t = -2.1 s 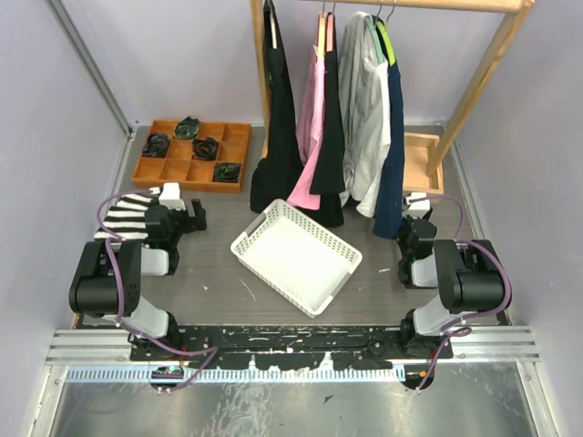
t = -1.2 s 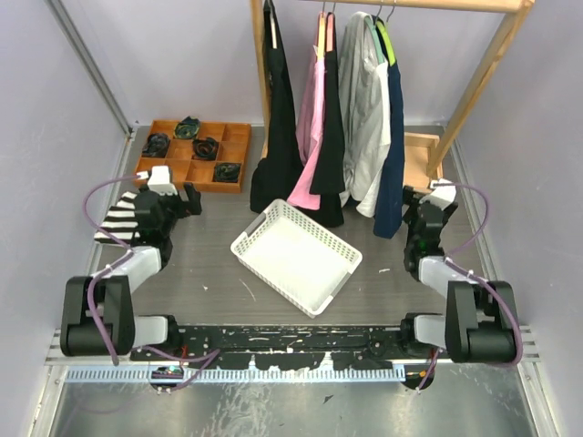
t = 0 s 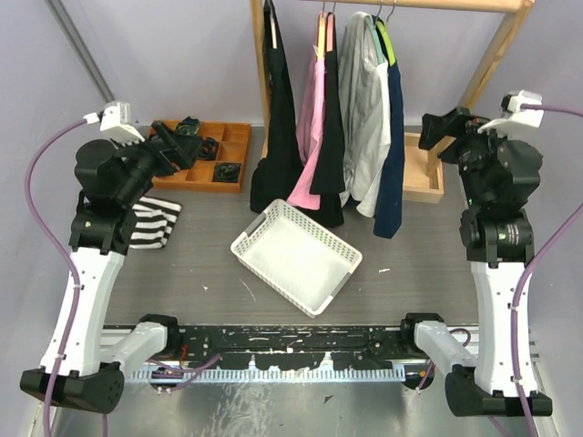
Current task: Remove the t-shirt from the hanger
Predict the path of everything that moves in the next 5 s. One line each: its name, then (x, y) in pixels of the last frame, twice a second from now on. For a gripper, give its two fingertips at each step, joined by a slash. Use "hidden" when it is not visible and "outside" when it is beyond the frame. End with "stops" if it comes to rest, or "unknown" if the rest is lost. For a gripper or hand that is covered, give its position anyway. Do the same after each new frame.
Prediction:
navy t-shirt: (390, 150) (390, 150) (390, 150) (392, 149) (395, 148) (397, 146) (399, 141) (398, 136) (404, 137) (409, 157) (413, 175)
lime green hanger: (387, 49) (387, 49) (387, 49) (388, 49) (388, 49) (390, 48) (393, 47) (395, 44) (411, 53) (428, 86) (438, 113)
robot's left gripper: (174, 142)/(202, 136) (197, 147)/(228, 148) (219, 153)/(251, 161) (217, 152)/(250, 161) (217, 152)/(250, 161) (220, 153)/(253, 163) (223, 154)/(255, 164) (229, 147)/(260, 160) (240, 146)/(270, 160) (275, 138)/(305, 158) (349, 128)/(380, 154)
robot's right gripper: (428, 114)/(463, 123) (404, 83)/(435, 87) (383, 85)/(412, 88) (390, 86)/(419, 90) (388, 87)/(413, 91) (391, 75)/(413, 78) (394, 75)/(401, 76) (397, 72)/(404, 73) (412, 69)/(420, 69) (445, 112)/(453, 113) (441, 155)/(448, 156)

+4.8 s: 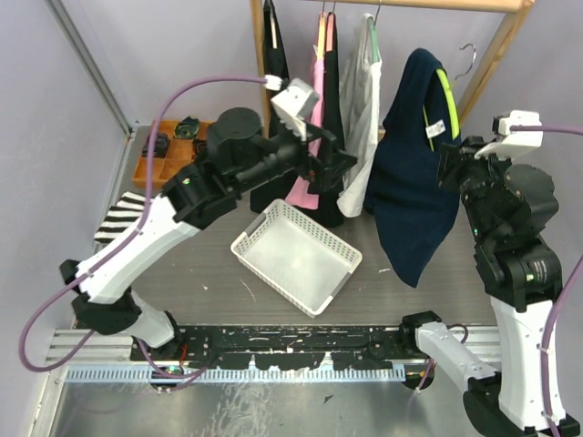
navy t-shirt: (413, 171) (414, 183) (416, 196) (417, 199) (417, 200) (417, 197) (416, 194) (415, 197) (414, 205) (412, 213) (406, 219)
lime green hanger: (439, 109) (437, 122) (434, 134) (434, 139) (434, 141) (432, 143) (431, 142) (430, 143) (428, 144) (425, 145) (420, 148)
robot's left gripper: (328, 132)/(359, 157) (376, 118)/(408, 144) (405, 104)/(439, 133) (404, 113)/(436, 138) (416, 118)/(419, 120) (425, 135)/(425, 135) (419, 144)/(432, 169) (420, 127)/(440, 168) (438, 109)/(456, 144) (439, 124)/(451, 144) (440, 125)/(440, 125)
robot's right gripper: (445, 143)/(452, 144) (444, 167)/(451, 167) (440, 177)/(447, 177) (442, 181)/(449, 181) (442, 185)/(449, 185) (442, 185)/(449, 185) (439, 181)/(447, 181) (437, 182)/(444, 182) (433, 185)/(440, 184) stops

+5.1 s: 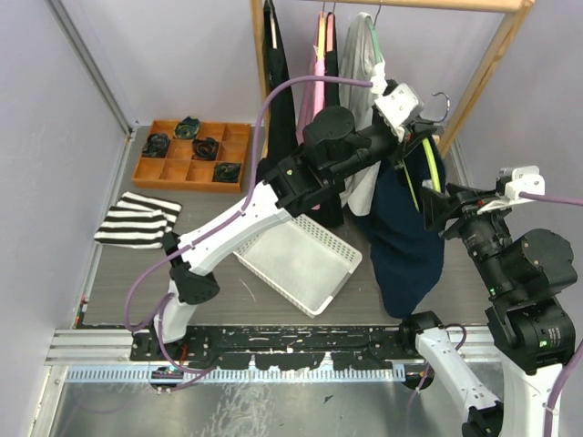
navy t-shirt: (404, 220) (386, 217) (383, 211) (379, 205) (378, 204) (379, 201) (383, 202) (385, 199) stops
lime green hanger: (418, 148) (396, 131) (392, 124) (388, 116) stops
robot's left gripper: (436, 125)/(436, 125) (409, 103)/(409, 103) (397, 84)/(397, 84) (394, 80)/(394, 80) (395, 82)/(395, 82) (396, 81)/(396, 81) (396, 83)/(396, 83) (393, 82)/(393, 82) (391, 75)/(391, 75) (391, 74)/(391, 74) (389, 69)/(389, 69)
robot's right gripper: (422, 183)/(447, 181) (419, 186)/(450, 182) (409, 208)/(435, 203) (399, 235)/(422, 228) (399, 245)/(417, 239) (397, 250)/(400, 249) (411, 251)/(411, 251) (416, 252)/(416, 252) (414, 253)/(414, 253) (410, 250)/(411, 250) (409, 250)/(424, 249)

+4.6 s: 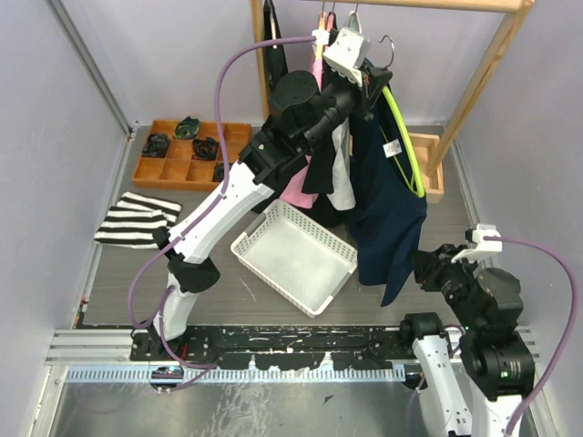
navy t-shirt: (385, 198) (385, 198) (385, 197) (385, 197) (385, 200) (382, 203) (377, 204) (376, 208) (378, 208) stops
lime green hanger: (391, 115) (391, 115) (392, 115) (392, 119) (393, 125) (394, 129) (398, 140) (401, 156) (409, 169) (412, 173) (414, 176)
robot's left gripper: (390, 70)/(390, 70) (389, 69)/(389, 69) (390, 70)/(390, 70) (390, 72)/(390, 72) (391, 77)/(391, 77) (392, 76)/(392, 76) (398, 82)/(398, 82) (404, 111)/(404, 111) (417, 118)/(417, 118) (423, 125)/(423, 125) (424, 126)/(424, 126)
robot's right gripper: (412, 248)/(417, 249) (409, 248)/(423, 246) (412, 225)/(420, 224) (420, 235)/(420, 235) (420, 246)/(420, 246) (415, 251)/(415, 251) (416, 239)/(426, 240) (451, 205)/(470, 205) (423, 179)/(441, 178) (421, 176)/(438, 175) (422, 174)/(431, 174)

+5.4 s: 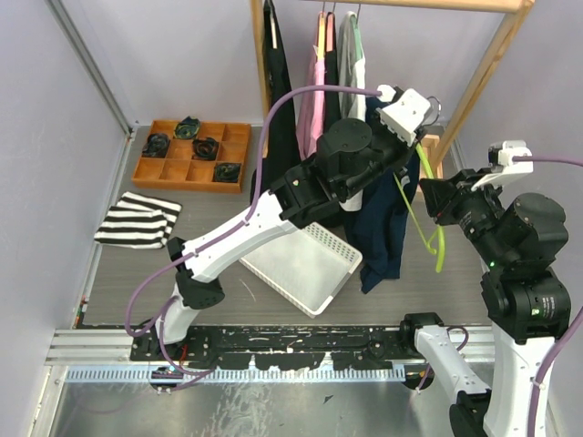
navy t-shirt: (381, 206) (382, 207) (384, 204) (386, 200) (386, 200) (385, 200) (385, 201) (383, 199) (381, 194) (377, 198) (370, 212)
lime green hanger: (417, 178) (423, 185) (427, 187) (429, 188) (430, 188) (429, 188) (429, 188) (440, 194) (448, 198) (446, 180) (435, 136)
robot's left gripper: (422, 126)/(428, 131) (399, 124)/(422, 144) (381, 138)/(404, 160) (378, 156)/(400, 177) (375, 143)/(395, 164) (394, 152)/(411, 174) (411, 154)/(411, 154) (407, 124)/(407, 124) (392, 105)/(392, 105) (384, 124)/(384, 124) (364, 146)/(364, 146)
robot's right gripper: (423, 176)/(428, 176) (427, 178)/(432, 178) (433, 180)/(438, 180) (437, 183)/(442, 183) (437, 184)/(442, 184) (434, 184)/(440, 184) (435, 183)/(440, 183) (445, 195)/(450, 194) (465, 218)/(471, 217) (477, 206)/(483, 206) (442, 131)/(447, 131)

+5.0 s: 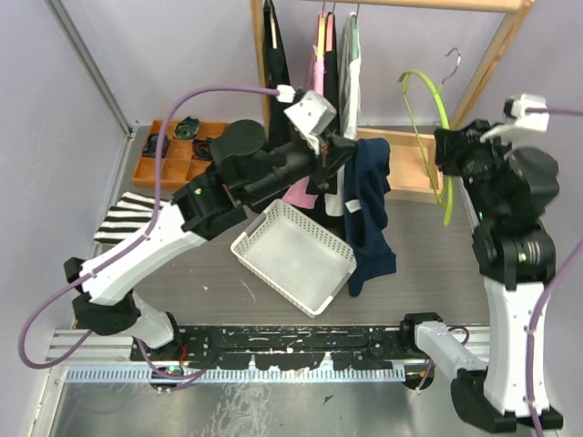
navy t-shirt: (369, 213) (347, 208) (337, 212) (327, 209) (323, 187) (309, 171) (284, 164) (258, 160) (255, 173) (269, 193) (283, 209)
lime green hanger: (434, 132) (436, 88) (432, 73) (434, 70) (432, 72) (429, 73) stops
robot's left gripper: (362, 145)/(362, 145) (326, 141)/(326, 141) (325, 137)/(325, 137) (314, 133)/(314, 133) (321, 104)/(321, 104) (297, 57)/(297, 57) (252, 42)/(252, 42) (199, 27)/(199, 27) (214, 45)/(214, 45) (266, 78)/(266, 78) (311, 109)/(311, 109)
robot's right gripper: (441, 127)/(446, 128) (442, 79)/(447, 80) (434, 59)/(439, 60) (437, 56)/(442, 57) (430, 67)/(435, 68) (430, 69)/(453, 74) (436, 85)/(463, 90) (438, 98)/(467, 103) (434, 108)/(462, 113) (428, 120)/(455, 126) (426, 128)/(453, 134)

